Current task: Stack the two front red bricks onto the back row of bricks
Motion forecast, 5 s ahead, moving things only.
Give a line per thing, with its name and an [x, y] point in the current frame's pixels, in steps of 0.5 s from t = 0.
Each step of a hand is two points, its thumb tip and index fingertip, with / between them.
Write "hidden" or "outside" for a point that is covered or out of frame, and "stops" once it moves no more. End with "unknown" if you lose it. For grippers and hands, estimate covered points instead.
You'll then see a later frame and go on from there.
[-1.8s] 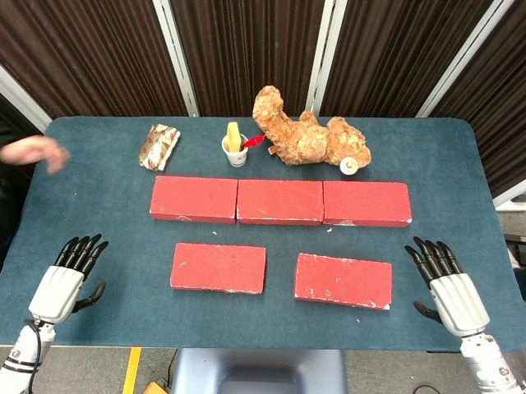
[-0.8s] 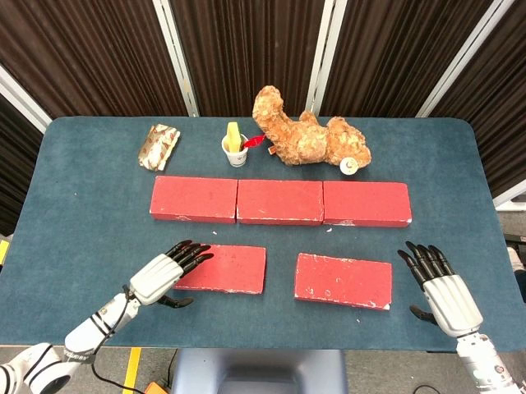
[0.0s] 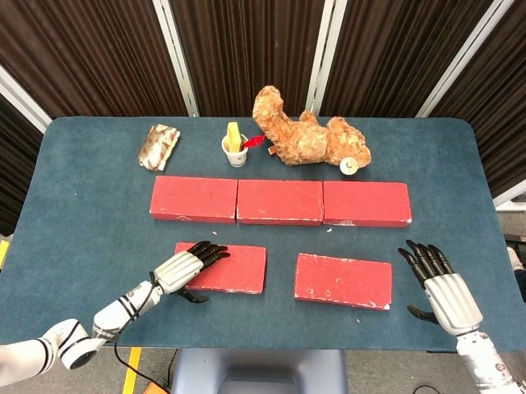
red brick: [218, 268] [217, 268] [216, 268] [216, 267] [219, 247] [224, 209] [231, 191] [236, 193] stops
left robot hand: [209, 298]/[231, 254] [209, 292]/[229, 249] [208, 290]/[227, 247] [207, 289]/[226, 245] [207, 272]/[227, 225] [213, 235]/[231, 186] [221, 215]/[238, 169] [227, 215]/[244, 171] [229, 217]/[247, 174] [227, 213]/[245, 172] [229, 217]/[247, 176]
right robot hand: [408, 306]/[399, 249] [405, 308]/[395, 250] [405, 309]/[394, 251] [405, 309]/[394, 251] [406, 308]/[395, 250] [410, 303]/[401, 246] [414, 298]/[409, 240] [416, 296]/[411, 239] [419, 296]/[414, 238] [420, 295]/[418, 237] [422, 294]/[420, 236]

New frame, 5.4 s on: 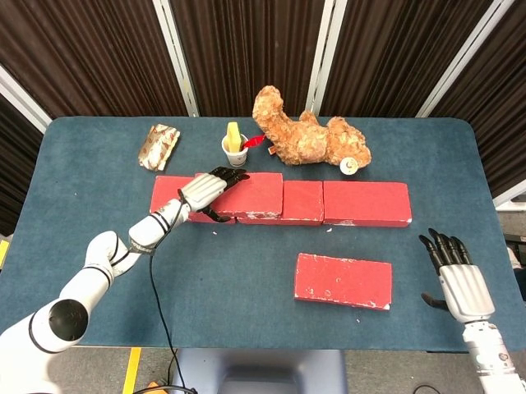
red brick with white chips: [343, 282] [343, 282] [343, 282] [343, 281] [343, 269] [342, 224] [341, 196] [342, 190] [334, 195] [330, 194] [325, 196]
left robot hand: [231, 218]/[250, 176] [203, 247]/[226, 204] [148, 285]/[163, 239] [136, 285]/[150, 238] [127, 284]/[136, 238] [108, 280]/[108, 234] [100, 275]/[96, 230] stops
right robot hand: [422, 294]/[419, 236] [389, 305]/[380, 248] [358, 311]/[344, 254] [342, 307]/[327, 253] [340, 295]/[327, 242] [341, 251]/[324, 199] [341, 222]/[322, 171] [341, 213]/[323, 167] [334, 217]/[317, 171] [329, 216]/[311, 171] [325, 219]/[308, 173]

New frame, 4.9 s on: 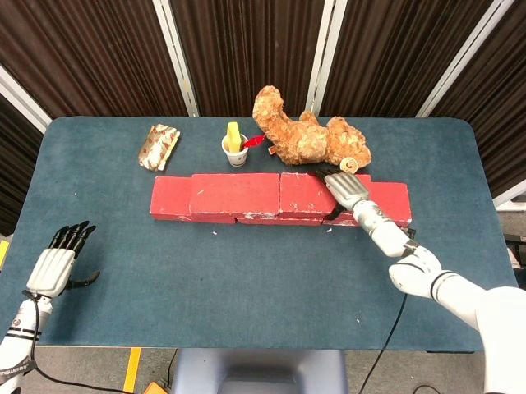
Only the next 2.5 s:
robot's right hand: [323, 200] [323, 202] [318, 196] [315, 196] [315, 194] [312, 193]

